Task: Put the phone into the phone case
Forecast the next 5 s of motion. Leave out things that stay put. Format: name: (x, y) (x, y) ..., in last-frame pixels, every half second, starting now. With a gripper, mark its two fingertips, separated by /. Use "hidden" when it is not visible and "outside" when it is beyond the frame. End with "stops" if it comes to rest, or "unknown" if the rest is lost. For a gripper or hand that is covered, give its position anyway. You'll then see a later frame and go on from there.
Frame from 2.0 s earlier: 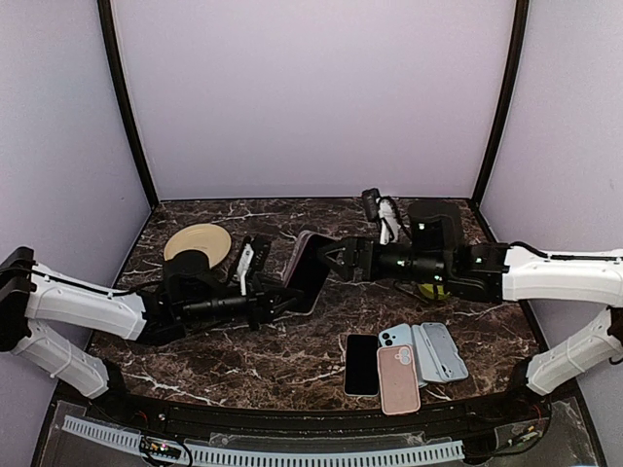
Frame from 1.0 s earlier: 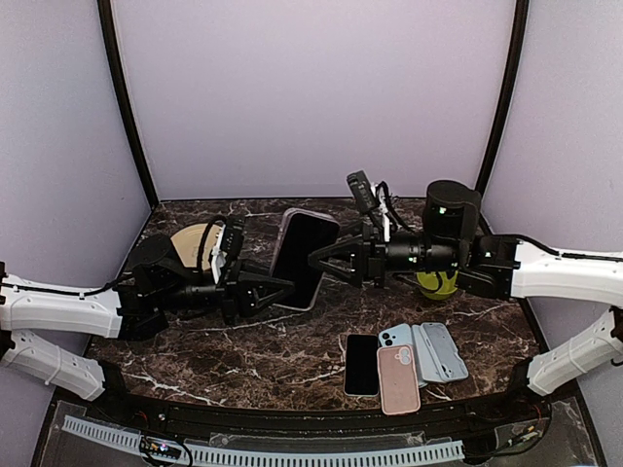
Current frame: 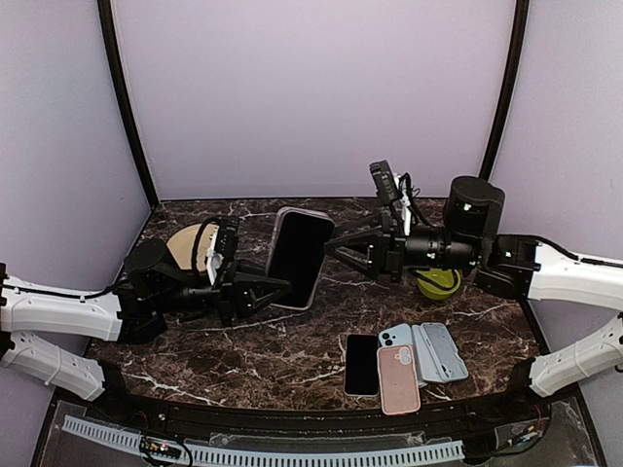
phone in clear case: (299, 258) (306, 274) (308, 291) (308, 304) (309, 310) (313, 310) (317, 314) (317, 314) stops
left gripper: (292, 286)/(286, 282) (297, 300)/(291, 295) (299, 313)/(294, 309) (304, 323)/(298, 320) (312, 328)/(306, 321) (316, 322)/(310, 314) (307, 317)/(305, 307) (301, 315)/(299, 306) (275, 290)/(273, 281) (271, 288)/(269, 281) (269, 289)/(267, 282)
right gripper: (323, 247)/(331, 235) (319, 264)/(326, 257) (317, 279)/(324, 276) (315, 288)/(322, 286) (316, 295)/(322, 292) (319, 294)/(324, 290) (326, 299)/(327, 292) (321, 302)/(321, 291) (296, 320)/(339, 317) (299, 322)/(341, 320) (305, 323)/(341, 320)

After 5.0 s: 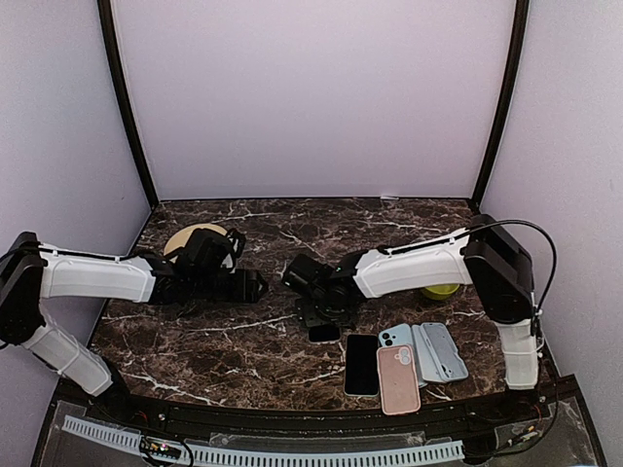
phone in clear case: (322, 313) (320, 289) (304, 268) (304, 267) (303, 272) (291, 282) (292, 295) (292, 279) (287, 248) (287, 236) (292, 242)
left gripper: (269, 289)/(267, 282) (281, 270)/(277, 265) (289, 254)/(285, 251) (291, 254)/(286, 251) (290, 258)/(285, 255) (276, 266)/(270, 264) (276, 277)/(271, 274) (277, 278)/(271, 266) (279, 270)/(272, 258) (286, 267)/(280, 263) (290, 273)/(284, 269)
right gripper: (305, 323)/(341, 320) (306, 305)/(339, 299) (290, 290)/(323, 280) (288, 289)/(325, 278) (288, 291)/(328, 274) (300, 295)/(315, 260) (295, 285)/(306, 276) (298, 264)/(306, 259) (294, 231)/(302, 227) (290, 212)/(298, 208) (293, 211)/(299, 200)

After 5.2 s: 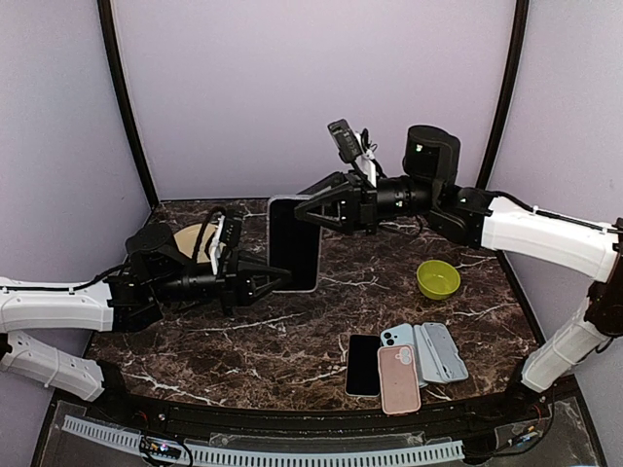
phone in clear case: (294, 244) (289, 229) (297, 239) (301, 260) (304, 273) (308, 278) (308, 278) (308, 278) (308, 278) (308, 278) hidden
pink phone case: (398, 379) (398, 379) (398, 379) (398, 379) (398, 379) (398, 379) (398, 379) (398, 379) (398, 379) (370, 353) (320, 338)
left gripper: (292, 275)/(285, 271) (291, 260)/(285, 257) (271, 242)/(267, 238) (271, 238)/(268, 233) (275, 238)/(271, 234) (277, 239)/(273, 235) (280, 243)/(276, 239) (281, 245)/(277, 241) (282, 245)/(278, 241) (282, 245)/(278, 241) (276, 239)/(272, 235)
right gripper: (294, 211)/(300, 197) (296, 221)/(303, 215) (304, 234)/(310, 229) (309, 252)/(312, 247) (310, 264)/(314, 258) (323, 277)/(327, 268) (357, 332)/(377, 321) (379, 367)/(394, 357) (380, 371)/(389, 365) (349, 342)/(360, 339) (300, 326)/(310, 323)

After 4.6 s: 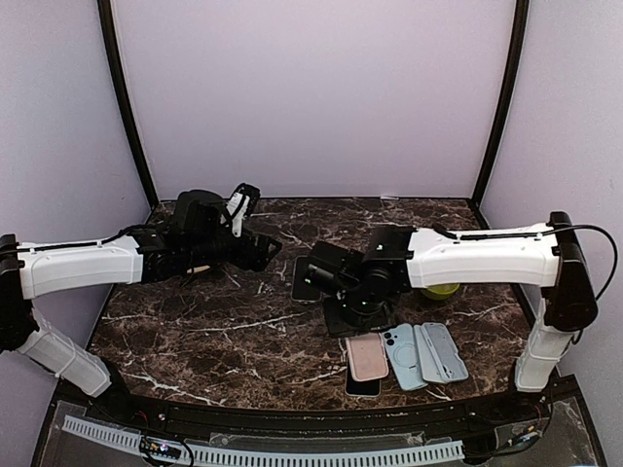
pink phone case: (365, 348) (313, 336) (313, 341) stops
black phone: (363, 365) (363, 365) (363, 365) (363, 365) (363, 365) (361, 366) (360, 363) (336, 331) (313, 335) (312, 339) (315, 340)
right gripper: (345, 338)/(355, 335) (292, 324)/(302, 321) (292, 332)/(302, 328) (302, 329)/(359, 324) (340, 358)/(392, 354) (343, 363)/(383, 361) (341, 362)/(380, 357) (318, 337)/(355, 331) (297, 342)/(333, 337) (295, 347)/(332, 341) (297, 351)/(336, 345)

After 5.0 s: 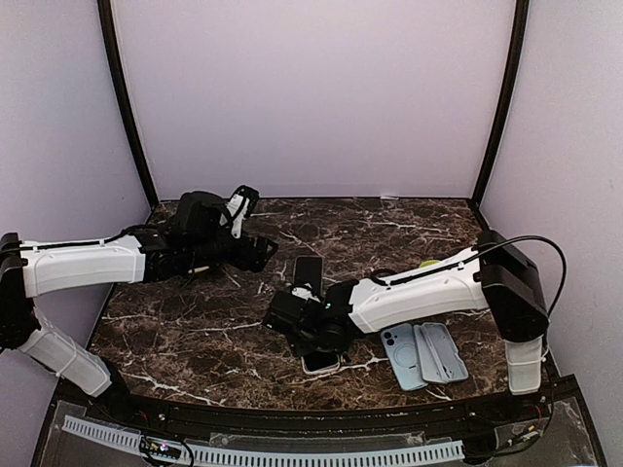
left gripper: (278, 247)/(274, 243) (279, 251)/(275, 246) (281, 276)/(276, 269) (291, 354)/(285, 336) (299, 368)/(296, 349) (295, 358)/(291, 341) (266, 299)/(261, 293) (258, 292)/(254, 286) stops
right gripper: (297, 351)/(336, 345) (299, 348)/(339, 342) (313, 349)/(331, 341) (341, 362)/(341, 346) (341, 360)/(339, 344) (338, 358)/(337, 344) (330, 352)/(333, 344) (326, 359)/(329, 351) (313, 360)/(333, 353) (295, 361)/(343, 354) (294, 361)/(341, 355)

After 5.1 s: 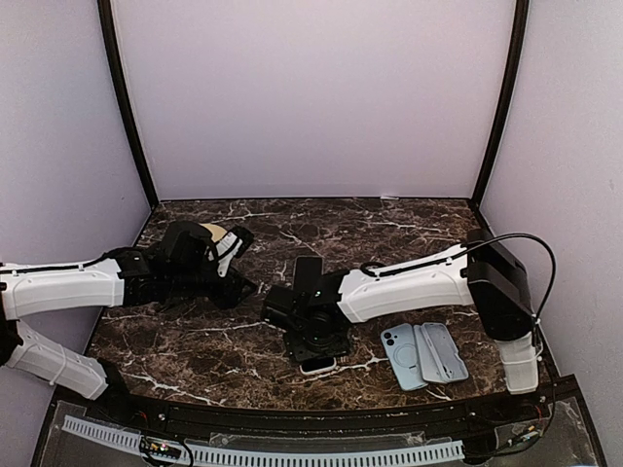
pink phone case: (315, 343) (317, 325) (306, 294) (304, 291) (300, 289) (292, 281) (283, 272) (284, 266) (287, 258) (290, 256) (292, 263)
black phone: (315, 341) (317, 323) (306, 293) (304, 291) (300, 289) (292, 281) (283, 273) (284, 267) (287, 259) (290, 257) (292, 265)
left gripper: (258, 288)/(253, 283) (280, 295)/(275, 291) (293, 290)/(287, 287) (298, 284)/(292, 281) (297, 277)/(290, 274) (289, 269)/(282, 266) (280, 262)/(273, 259) (280, 254)/(273, 252) (284, 255)/(277, 252) (291, 266)/(284, 262) (294, 271)/(287, 268)
right gripper: (295, 361)/(340, 355) (303, 338)/(338, 331) (295, 311)/(328, 305) (293, 310)/(326, 302) (294, 310)/(324, 298) (298, 306)/(318, 284) (301, 302)/(313, 272) (298, 301)/(310, 285) (298, 294)/(308, 289) (302, 283)/(312, 271) (309, 266)/(320, 237)

